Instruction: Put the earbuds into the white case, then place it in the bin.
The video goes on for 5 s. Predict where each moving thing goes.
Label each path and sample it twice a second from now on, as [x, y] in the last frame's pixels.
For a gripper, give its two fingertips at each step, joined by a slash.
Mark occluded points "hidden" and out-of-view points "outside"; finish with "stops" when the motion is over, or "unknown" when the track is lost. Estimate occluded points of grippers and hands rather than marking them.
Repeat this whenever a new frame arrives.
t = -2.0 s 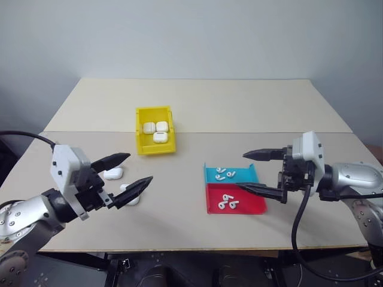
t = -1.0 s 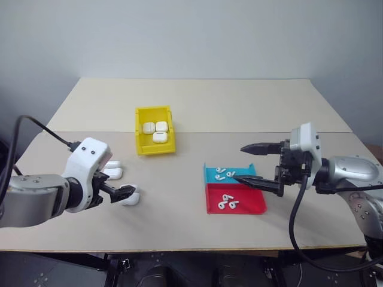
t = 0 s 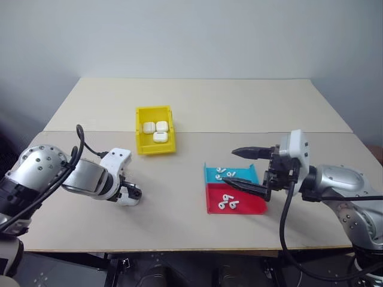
white earbud charging case: [130, 195] [132, 194] [133, 189] [127, 179] [162, 130] [179, 154] [181, 164] [181, 167] [180, 167] [179, 166] [183, 151]
white earbud: [223, 205] [224, 205] [226, 206] [224, 206] [224, 206] [223, 205] [223, 205] [223, 205] hidden [217, 194] [231, 120]
left gripper: [124, 181]/[141, 195] [124, 193]/[143, 200] [127, 189]/[144, 194] [120, 181]/[137, 186] [160, 126]/[177, 138] [188, 145]/[190, 173] [191, 154]/[192, 183] [190, 157]/[192, 187] [189, 157]/[192, 187] [189, 155]/[191, 186] [194, 140]/[196, 172]
right gripper: [231, 152]/[221, 178] [231, 155]/[221, 181] [230, 155]/[220, 181] [230, 154]/[219, 180] [232, 157]/[226, 185] [223, 181]/[223, 202] [223, 198]/[228, 212] [220, 200]/[225, 210] [220, 202]/[224, 208] [216, 194]/[217, 200] [227, 119]/[224, 124]

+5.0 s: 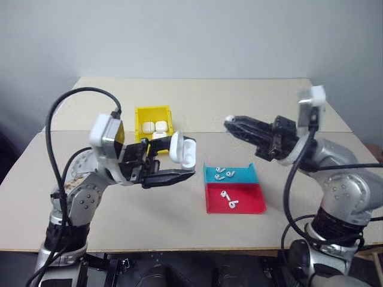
white earbud charging case: [183, 151] [191, 151] [191, 151] [191, 152] [192, 151] [179, 154] [176, 156] [175, 156] [174, 156] [179, 152] [190, 142]
white earbud: [231, 120] [202, 122] [198, 136] [199, 145] [197, 146] [184, 148] [181, 149] [178, 149] [178, 149] [182, 146] [193, 136]
white earbud: [230, 174] [230, 174] [230, 174] [230, 174] [230, 174] [227, 173] [227, 173] [227, 173] [226, 173] [223, 164] [215, 141]
left gripper: [194, 140]/[196, 172] [200, 142]/[202, 170] [200, 142]/[202, 170] [200, 143]/[202, 172] [200, 142]/[203, 172] [188, 145]/[191, 173] [184, 146]/[190, 174] [182, 145]/[188, 174] [182, 146]/[188, 174] [185, 142]/[192, 171] [195, 133]/[201, 160]
right gripper: [227, 119]/[224, 124] [198, 121]/[194, 127] [196, 133]/[191, 140] [201, 132]/[193, 149] [215, 115]/[207, 139] [226, 145]/[230, 165] [225, 161]/[231, 176] [224, 167]/[231, 180] [223, 169]/[229, 179] [220, 162]/[223, 167] [213, 139]/[212, 145]

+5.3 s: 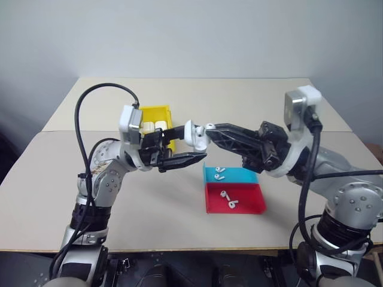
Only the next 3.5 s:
white earbud charging case: [196, 136] [196, 137] [194, 136] [196, 135] [193, 127] [175, 112] [159, 126] [144, 138]
white earbud: [210, 127] [200, 137] [199, 140] [203, 142] hidden hidden hidden hidden
left gripper: [200, 128]/[207, 154] [200, 129]/[207, 156] [199, 128]/[206, 154] [199, 127]/[208, 150] [191, 120]/[205, 139] [169, 106]/[187, 117] [150, 104]/[173, 113] [133, 117]/[157, 129]
right gripper: [209, 126]/[205, 132] [198, 131]/[194, 141] [206, 127]/[201, 144] [213, 122]/[210, 136] [213, 119]/[212, 127] [221, 117]/[221, 119] [219, 128]/[219, 130] [218, 143]/[218, 146]

